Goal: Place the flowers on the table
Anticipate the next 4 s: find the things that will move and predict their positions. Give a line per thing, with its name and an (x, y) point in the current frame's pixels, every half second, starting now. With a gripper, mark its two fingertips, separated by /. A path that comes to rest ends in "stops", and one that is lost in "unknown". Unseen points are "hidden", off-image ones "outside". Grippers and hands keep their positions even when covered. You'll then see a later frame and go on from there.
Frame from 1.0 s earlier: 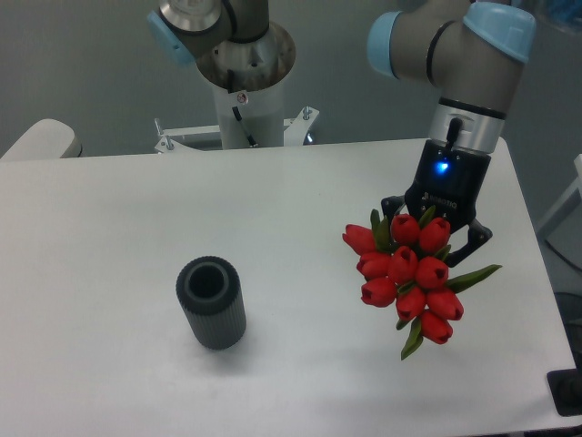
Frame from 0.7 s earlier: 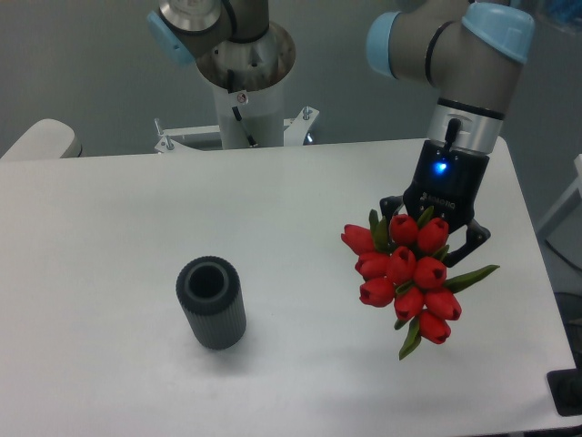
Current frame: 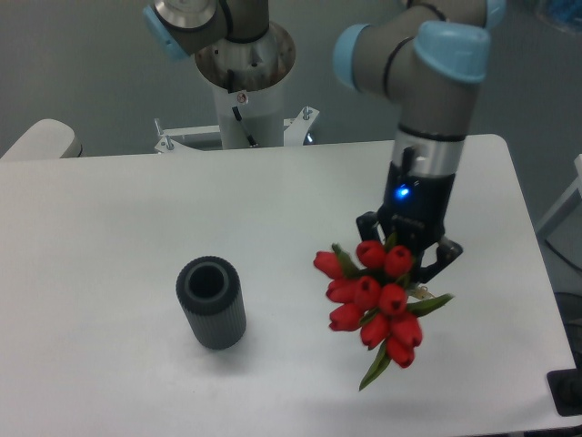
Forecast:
red tulip bouquet: (381, 299) (370, 302) (376, 292) (369, 293) (360, 300) (351, 313) (347, 319) stops
gripper: (405, 301)/(387, 293) (396, 295)/(380, 287) (404, 274)/(388, 268) (389, 273)/(374, 268) (381, 280)/(367, 274) (370, 296)/(356, 289) (381, 314)/(353, 299) (409, 340)/(359, 318) (404, 338)/(351, 309)

